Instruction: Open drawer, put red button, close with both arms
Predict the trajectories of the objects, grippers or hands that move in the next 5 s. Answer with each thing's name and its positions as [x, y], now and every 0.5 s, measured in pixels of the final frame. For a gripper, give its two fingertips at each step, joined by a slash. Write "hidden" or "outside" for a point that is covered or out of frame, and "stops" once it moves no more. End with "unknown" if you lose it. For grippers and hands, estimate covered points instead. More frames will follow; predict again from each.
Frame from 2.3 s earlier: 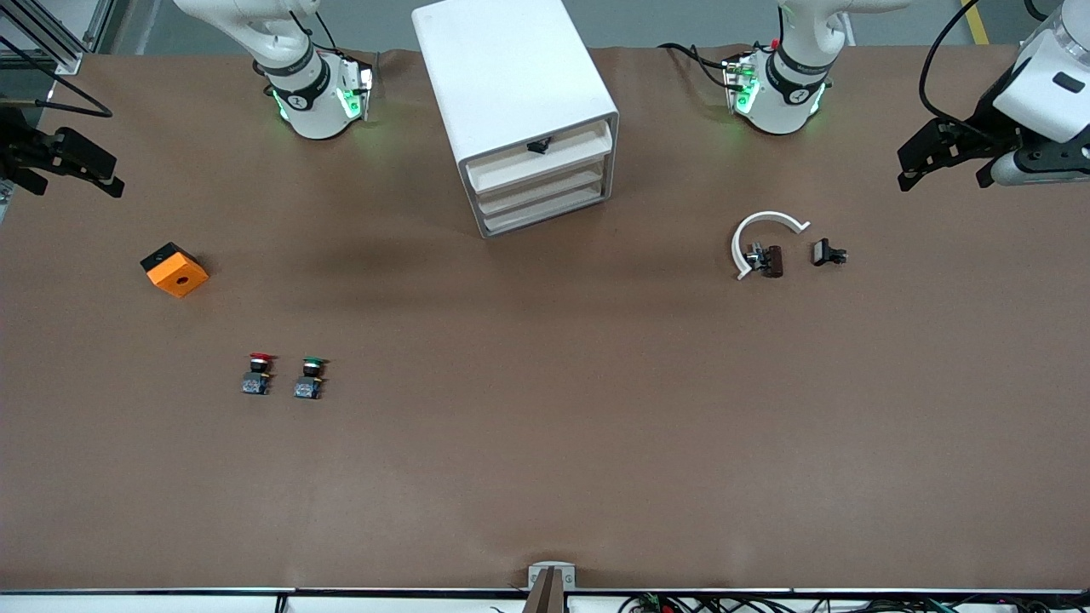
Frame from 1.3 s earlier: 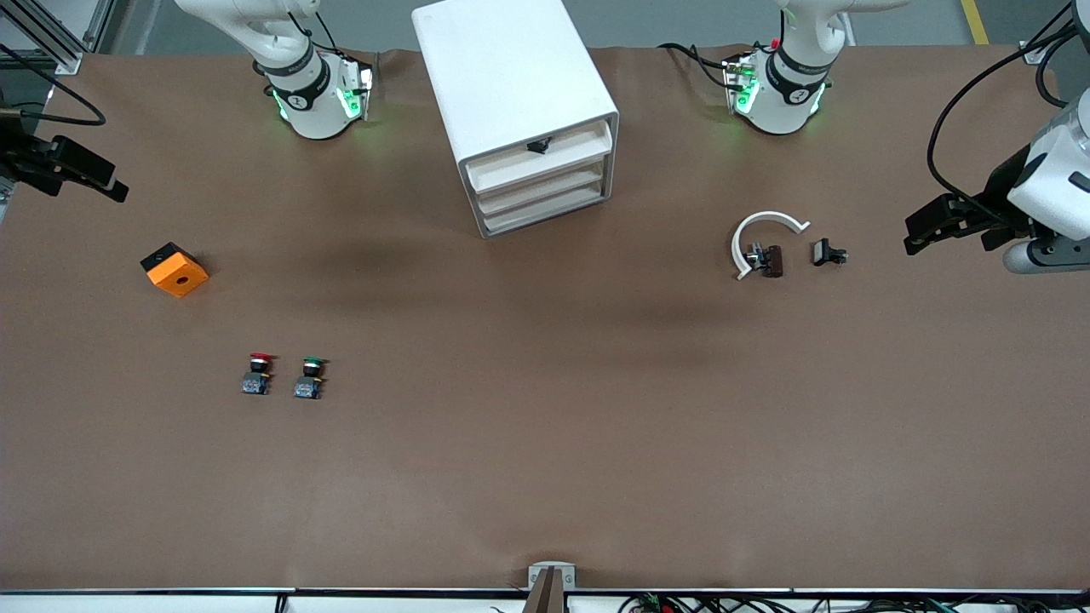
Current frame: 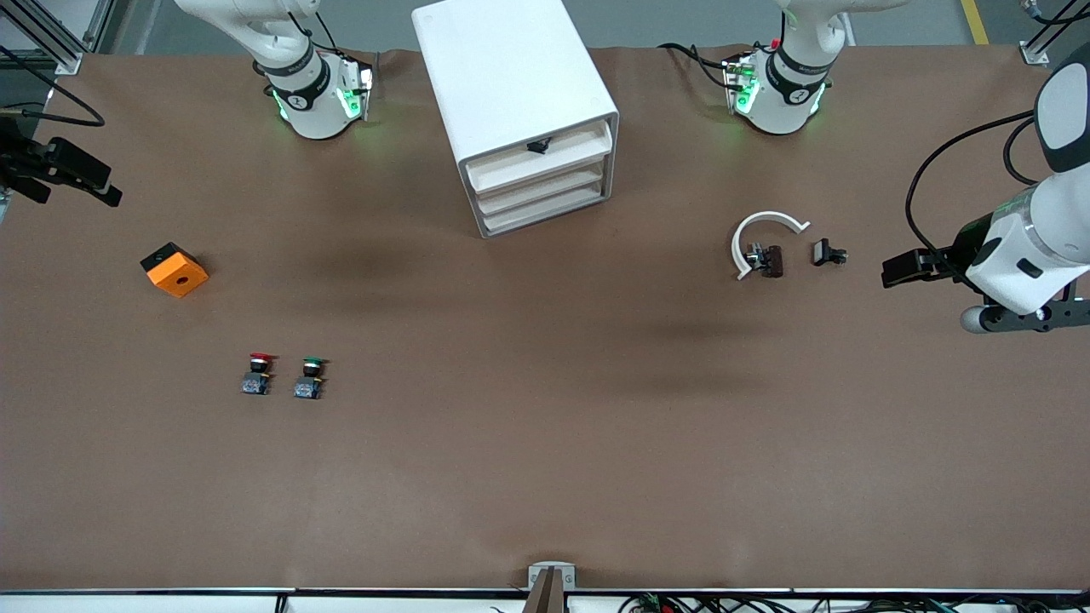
robot's left gripper: [886, 280]/[950, 275] [836, 297]/[892, 283] [708, 302]/[744, 263] [638, 265]/[642, 220] [588, 232]/[586, 193] [559, 219]/[554, 186] [550, 198]/[549, 178] [543, 188]/[545, 167] [537, 175]/[537, 158] [535, 165]/[534, 158] [539, 169]/[539, 167]

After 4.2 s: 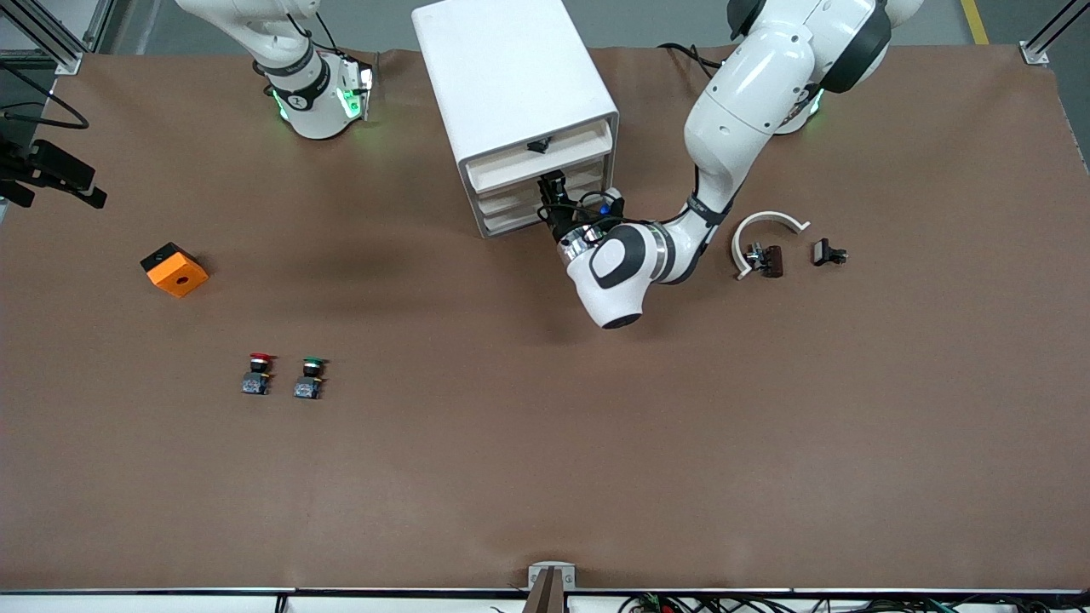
white drawer: [530, 141] [532, 147] [534, 153] [544, 175] [558, 205] [562, 215] stops
red push button: [257, 375] [257, 375] [257, 375] [257, 375] [257, 375] [257, 375] [257, 375] [258, 374] [259, 373] [260, 353] [356, 282]
robot's left gripper: [535, 169]/[534, 155] [536, 163]/[535, 160] [546, 181]/[545, 179] [560, 209]/[559, 206] [579, 249]/[578, 244] [594, 278]/[589, 257] [620, 315]/[616, 277] [664, 319]/[680, 270] [732, 312]/[757, 259] [765, 279]/[807, 230] [802, 237]/[857, 211]
robot's right gripper: [34, 201]/[101, 202] [35, 202]/[102, 202] [31, 203]/[98, 203] [48, 234]/[113, 234] [138, 308]/[191, 309] [185, 341]/[232, 343] [216, 362]/[260, 365] [224, 381]/[267, 385] [243, 384]/[265, 387] [249, 363]/[268, 368] [337, 290]/[356, 301]

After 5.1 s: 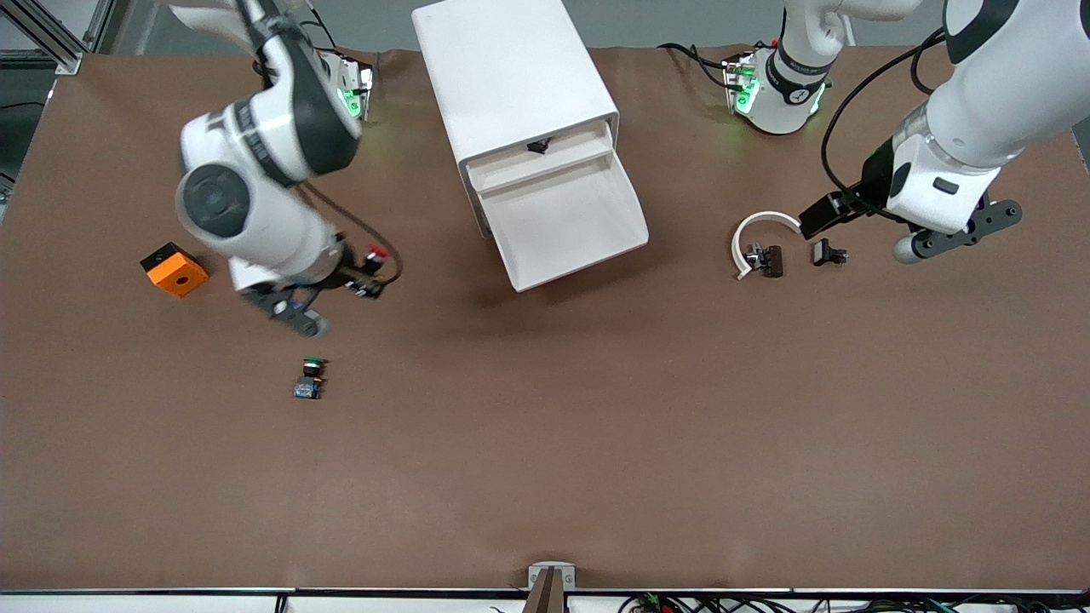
white drawer: [562, 215] [562, 215] [562, 215] [562, 215] [562, 215] [562, 215] [562, 215] [562, 215] [556, 202] [546, 180] [536, 158]
red push button: [370, 272] [450, 251] [530, 230] [579, 229] [579, 243] [579, 243] [579, 243] [579, 243] hidden hidden hidden
robot's left gripper: [805, 233]/[861, 211] [813, 208]/[872, 198] [820, 196]/[880, 187] [822, 191]/[882, 182] [818, 185]/[878, 177] [801, 183]/[862, 177] [727, 234]/[786, 234] [655, 289]/[705, 282] [612, 282]/[658, 274] [586, 263]/[631, 252] [565, 219]/[609, 207]
robot's right gripper: [355, 279]/[374, 290] [464, 231]/[484, 242] [535, 215]/[552, 226] [563, 233]/[579, 244] [563, 247]/[582, 259] [545, 249]/[586, 275] [432, 317]/[484, 334] [276, 354]/[334, 361] [161, 354]/[224, 356] [139, 347]/[204, 349] [116, 323]/[181, 327]

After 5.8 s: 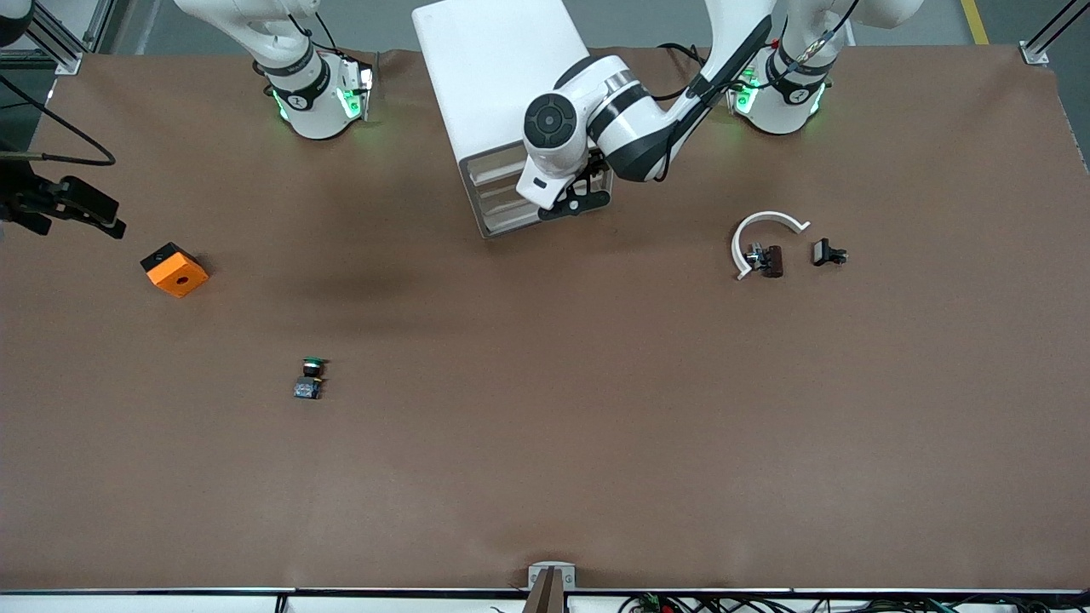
robot's left gripper: [545, 183]/[588, 171] [544, 182]/[587, 170] [542, 186]/[586, 176] [545, 214]/[592, 205] [592, 274]/[640, 257] [691, 328]/[745, 308] [782, 313]/[845, 297] [842, 274]/[913, 267] [912, 209]/[987, 209] [919, 166]/[993, 167] [913, 158]/[986, 160]
robot's right gripper: [51, 229]/[120, 232] [45, 224]/[115, 225] [34, 215]/[105, 216] [23, 213]/[92, 217] [29, 214]/[97, 217] stops

